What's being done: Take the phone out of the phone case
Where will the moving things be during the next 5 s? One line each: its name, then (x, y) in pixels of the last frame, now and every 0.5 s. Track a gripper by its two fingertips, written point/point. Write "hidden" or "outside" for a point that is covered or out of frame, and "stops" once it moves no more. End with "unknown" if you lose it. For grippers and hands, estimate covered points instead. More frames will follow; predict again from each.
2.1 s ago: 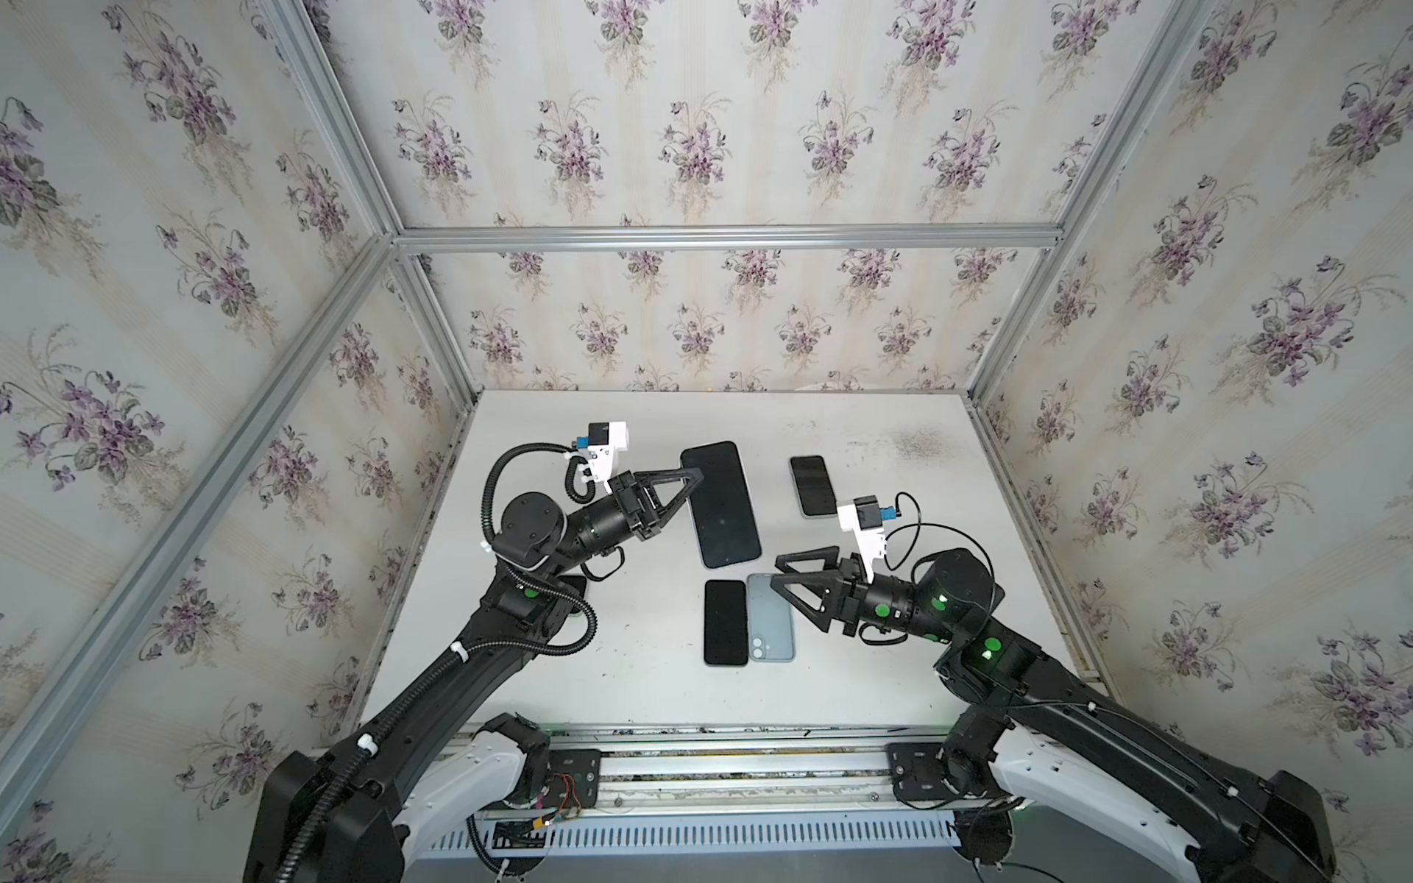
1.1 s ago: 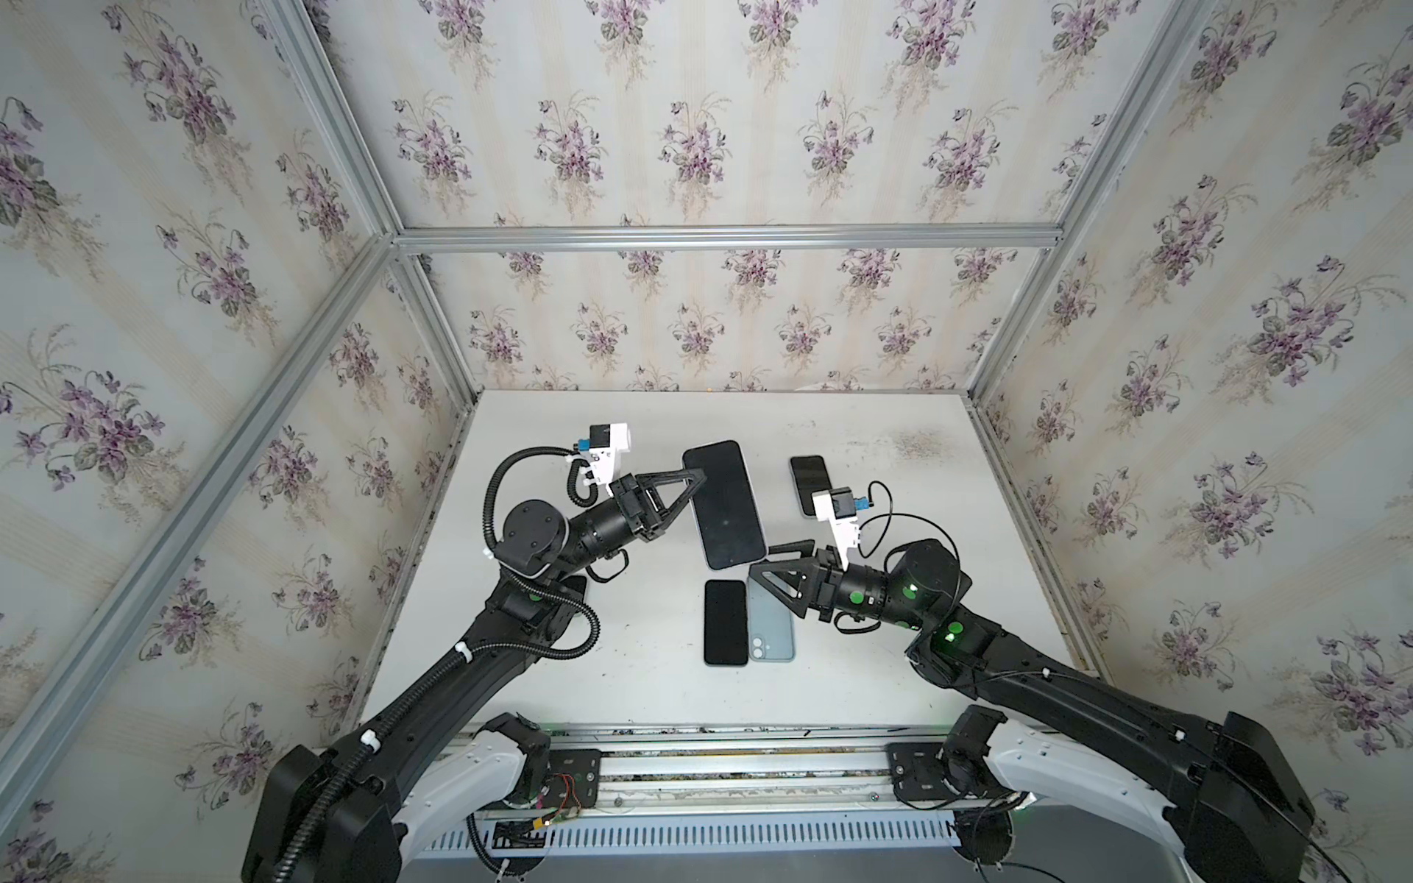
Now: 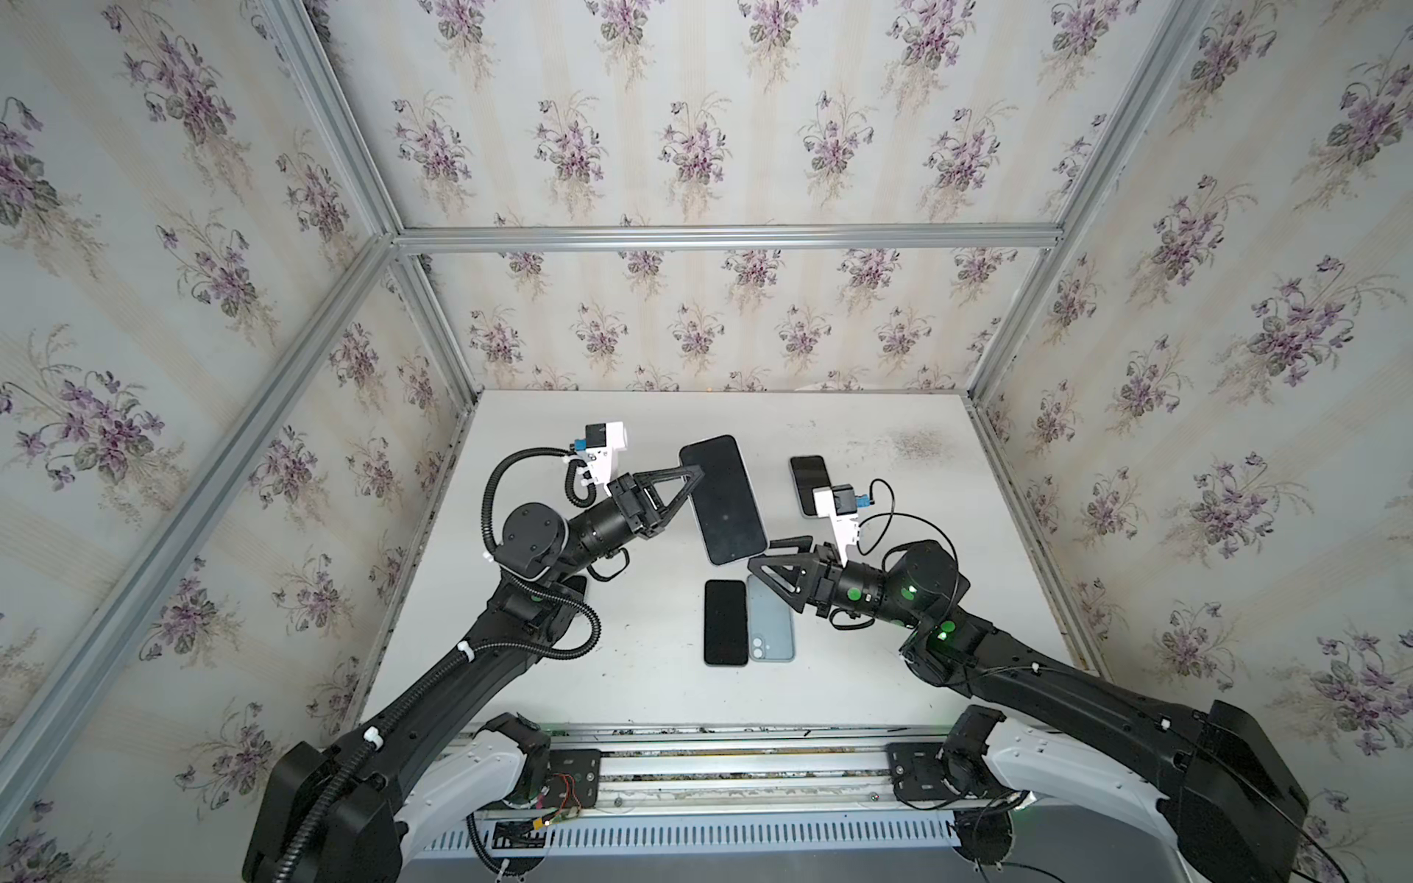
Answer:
black phone: (722, 499) (719, 499) (716, 500) (721, 517) (731, 528) (750, 542) (760, 559) (770, 575) hidden hidden hidden
light blue phone case: (722, 499) (719, 499) (716, 501) (721, 519) (731, 530) (750, 544) (761, 560) (772, 575) hidden hidden hidden
robot's left gripper: (702, 474)/(702, 472) (698, 475)/(698, 473) (694, 474)/(694, 473) (700, 491)/(700, 490) (710, 500)/(711, 499) (731, 517)/(735, 513) (737, 541)/(755, 528) (731, 536)/(770, 540) (749, 579)/(793, 624) (760, 578)/(800, 622) (762, 575)/(795, 610)
robot's right gripper: (750, 561)/(752, 548) (753, 556)/(756, 545) (750, 548)/(752, 539) (750, 535)/(751, 530) (755, 561)/(756, 561) (777, 576)/(778, 576) (785, 591)/(787, 592) (796, 601)/(799, 603) stops

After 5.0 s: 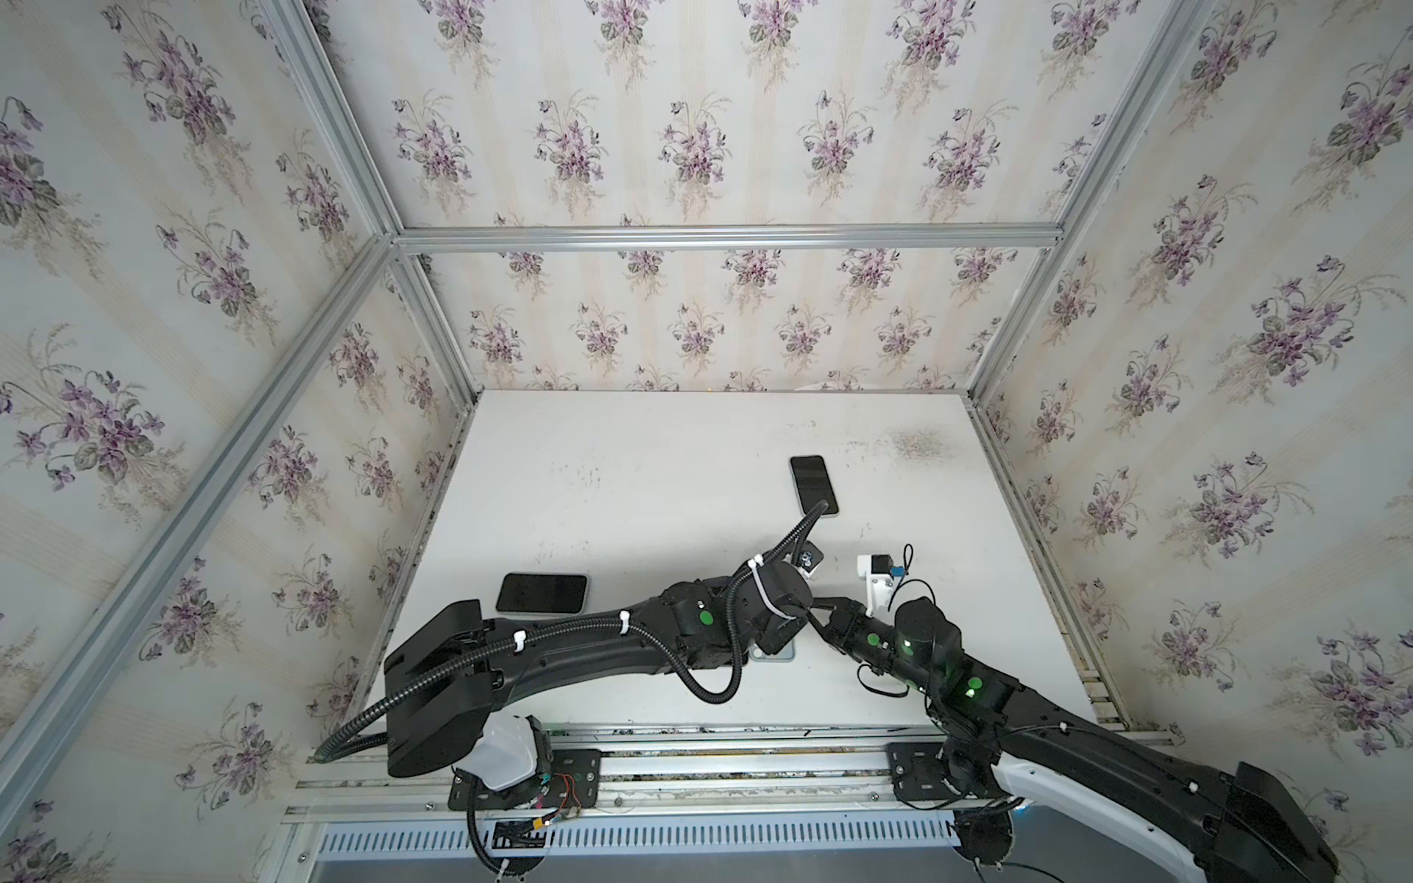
black phone: hidden hidden hidden (784, 587) (817, 611) (823, 614) stops
light blue phone case: hidden hidden hidden (868, 554) (906, 558) (916, 571) (916, 574) (918, 560) (915, 547) (895, 574) (874, 611)
robot's left gripper: (762, 575)/(794, 609) (780, 590)/(786, 596) (784, 589)/(788, 593) (786, 592)/(790, 597) (825, 619)/(828, 623) (836, 631)/(838, 635) (835, 639)/(840, 653) (826, 617)/(848, 666) (775, 618)/(814, 670) (694, 601)/(750, 640) (654, 562)/(713, 602)
robot's right gripper: (798, 603)/(800, 605) (799, 602)/(801, 604) (813, 604)/(816, 606) (881, 583)/(886, 586) (922, 585)/(928, 588) (932, 601)/(938, 604) (930, 603)/(936, 605) (930, 598)/(936, 600) (938, 558)/(945, 560) (911, 612)/(917, 614) (892, 639)/(898, 641)

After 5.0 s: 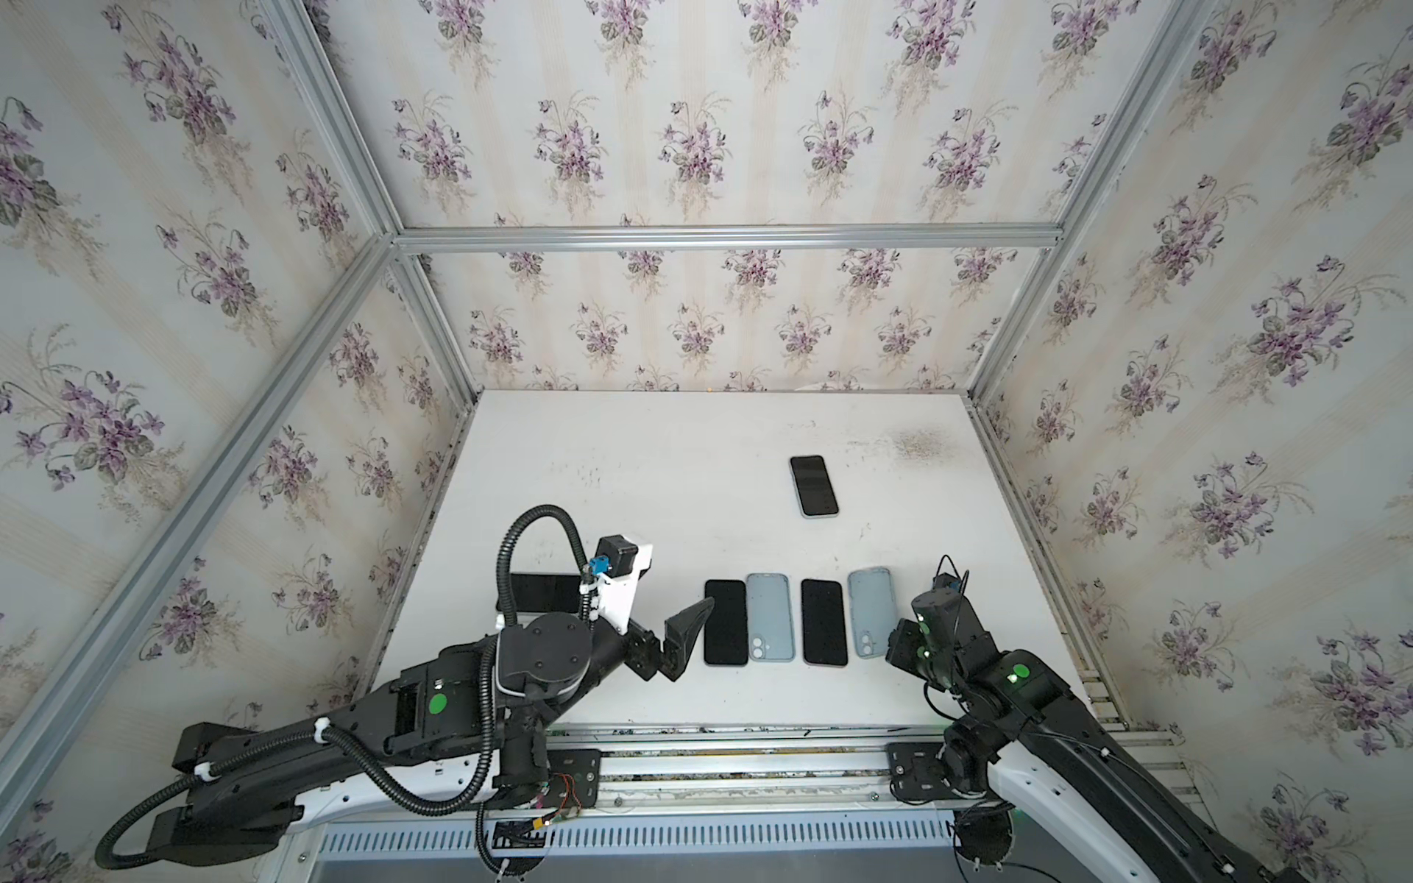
black phone: (823, 620) (818, 620) (801, 619) (772, 617) (753, 619) stops
light blue phone case: (874, 611) (863, 619) (843, 617) (816, 612) (796, 615) stops
black phone: (726, 623) (726, 623) (710, 621) (683, 624) (664, 626) stops
light blue phone case: (771, 618) (771, 618) (755, 616) (727, 618) (708, 620) stops
robot's left gripper: (654, 562)/(713, 602) (640, 559)/(701, 599) (618, 562)/(680, 596) (592, 570)/(656, 593) (596, 576)/(660, 596) (607, 579)/(671, 600) (659, 582)/(718, 604) (686, 581)/(741, 604) stops
robot's right gripper: (892, 639)/(898, 641) (882, 651)/(887, 654) (862, 649)/(867, 651) (830, 644)/(834, 645) (815, 647)/(820, 648) (813, 644)/(851, 650) (840, 583)/(897, 585) (802, 510)/(851, 505) (790, 503)/(835, 497) stops

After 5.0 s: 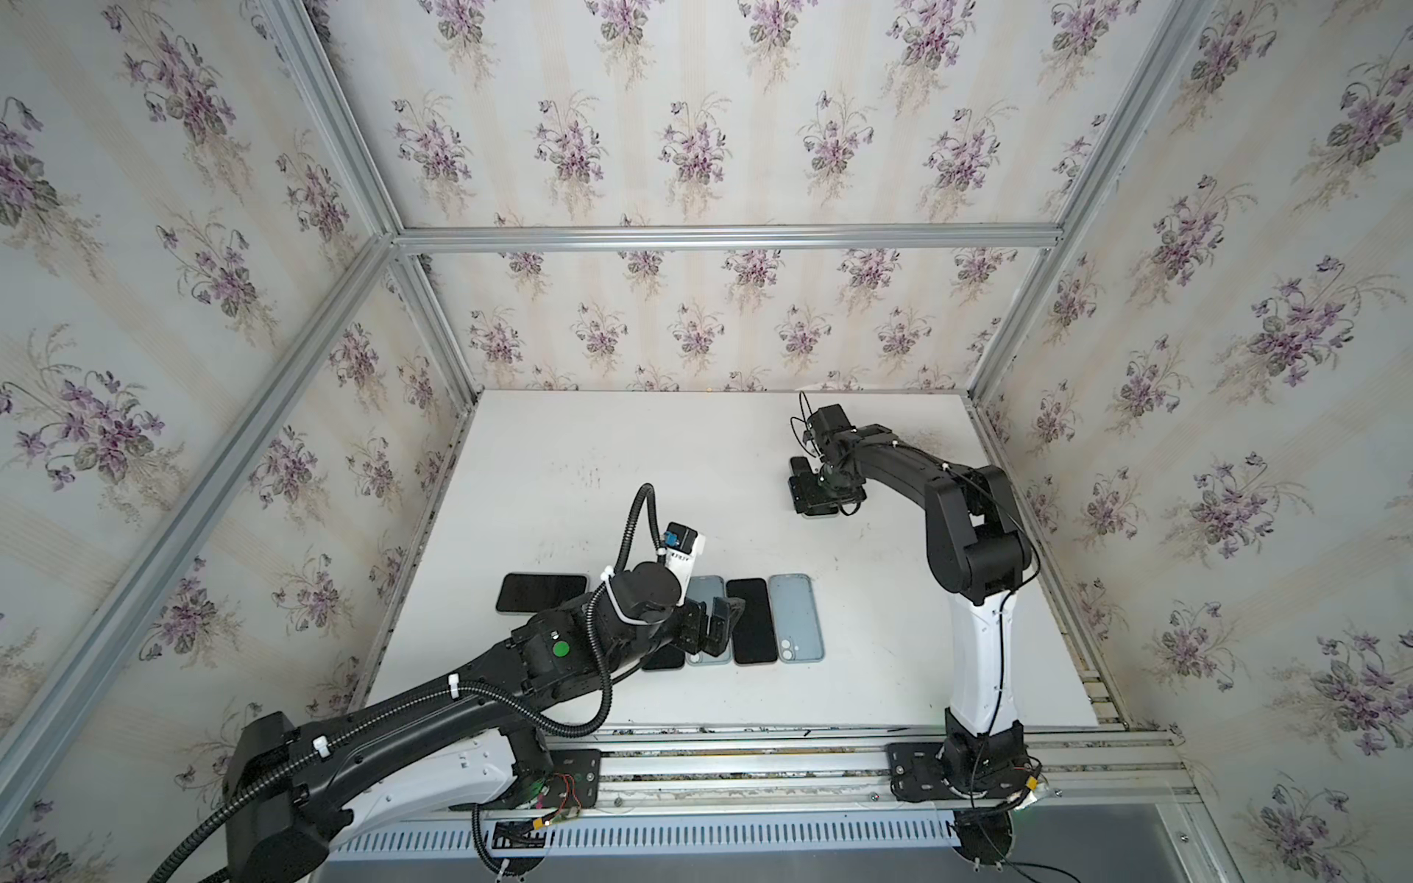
robot's left gripper: (688, 582)/(741, 605) (688, 580)/(742, 601) (686, 573)/(739, 589) (691, 558)/(741, 566) (706, 552)/(754, 558) (704, 552)/(752, 558) (702, 555)/(750, 561) (701, 554)/(749, 561) (708, 549)/(754, 555) (724, 523)/(765, 516) (735, 495)/(772, 486)
robot's right gripper: (797, 506)/(837, 499) (800, 507)/(836, 501) (803, 512)/(839, 508) (803, 513)/(840, 511) (802, 519)/(838, 518) (800, 522)/(836, 519) (794, 516)/(836, 512) (794, 514)/(830, 509) (800, 522)/(838, 517) (798, 514)/(835, 508) (774, 526)/(809, 510)

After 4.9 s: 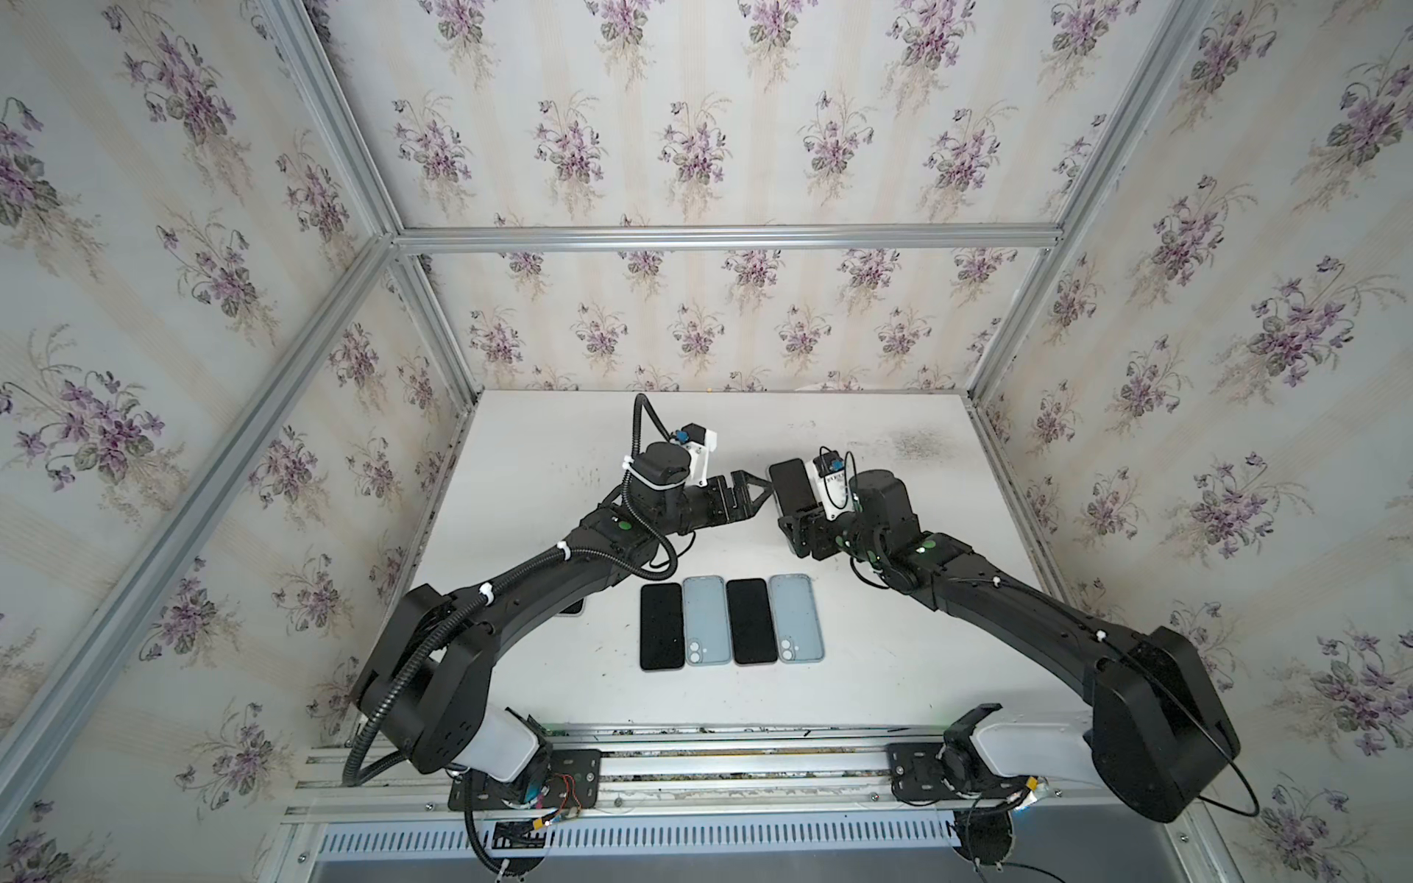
black phone in pale case: (797, 499) (776, 513) (771, 517) (747, 503) (725, 487) (726, 486) (727, 486) (731, 486) stops
robot's left gripper: (734, 497)/(772, 489) (742, 497)/(765, 490) (757, 498)/(761, 497) (720, 485)/(723, 484) (695, 465)/(697, 465) stops
robot's right gripper: (781, 521)/(816, 507) (761, 542)/(794, 519) (761, 547)/(794, 524) (764, 549)/(801, 523) (755, 557)/(766, 542) (744, 554)/(743, 544) (740, 554)/(740, 550) (739, 562)/(739, 561) (748, 583)/(756, 555) (753, 582)/(750, 556) (749, 567)/(747, 554)

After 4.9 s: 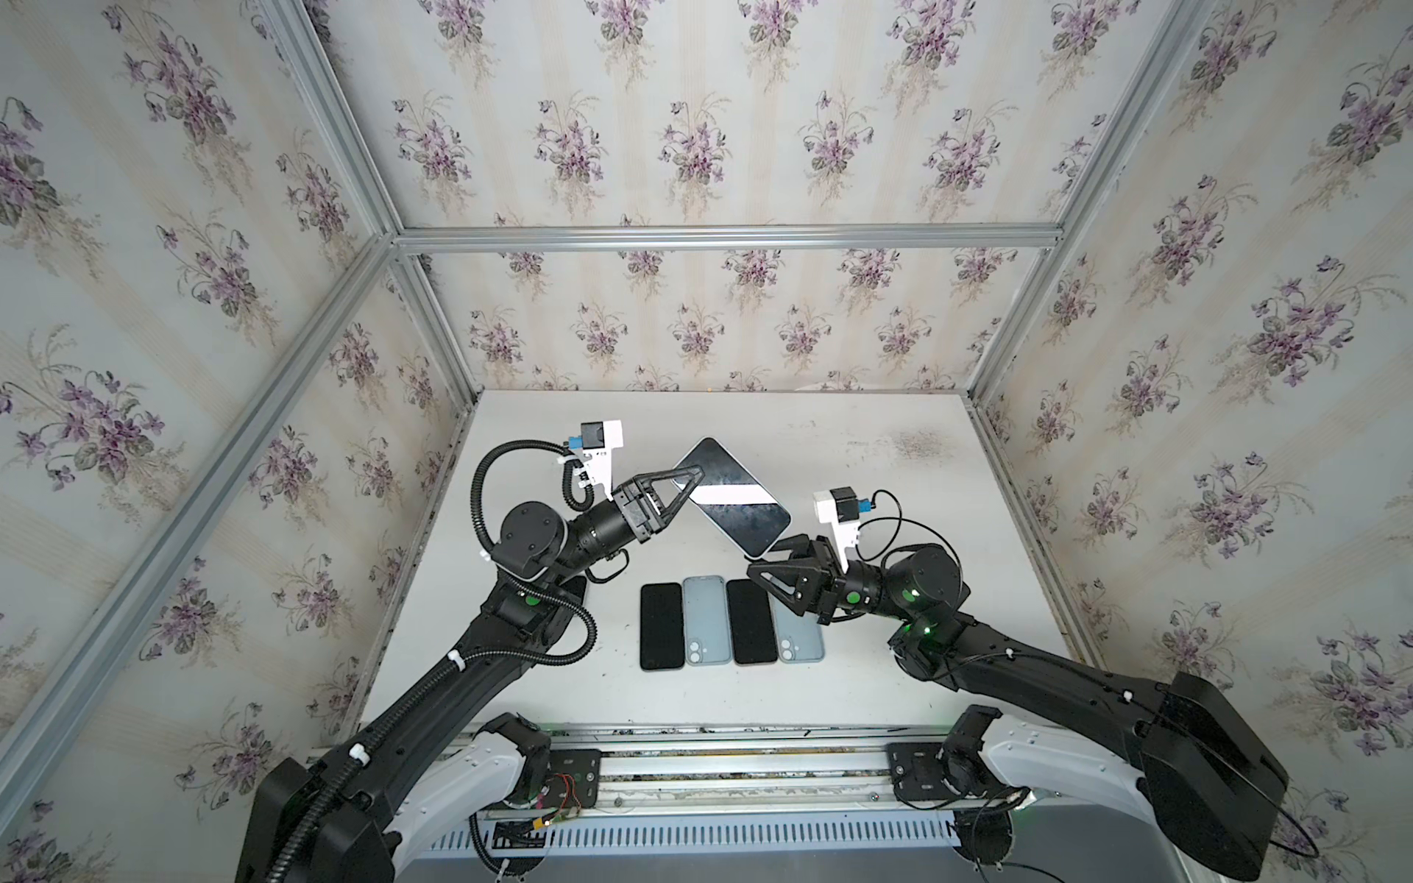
black phone in pale case: (733, 497) (733, 497) (740, 492) (733, 514) (729, 541) (729, 554) (731, 554) (731, 556) (731, 558) (734, 548) (736, 539)
robot's left gripper: (700, 471)/(701, 471) (700, 471)/(701, 472) (708, 466)/(709, 466) (718, 473)/(720, 474) (717, 505)/(719, 510) (721, 520)/(722, 527) (725, 523)/(726, 529) (726, 524)/(727, 530) (736, 518)/(737, 523) (750, 492)/(752, 495) (731, 485)/(733, 487)
robot's right gripper: (749, 570)/(746, 553) (747, 561)/(746, 558) (751, 557)/(752, 551) (798, 559)/(825, 526) (781, 592)/(788, 556) (766, 605)/(765, 573) (759, 604)/(757, 579) (758, 597)/(758, 594) (744, 612)/(744, 605) (734, 584)/(734, 581) (781, 601)/(792, 564)

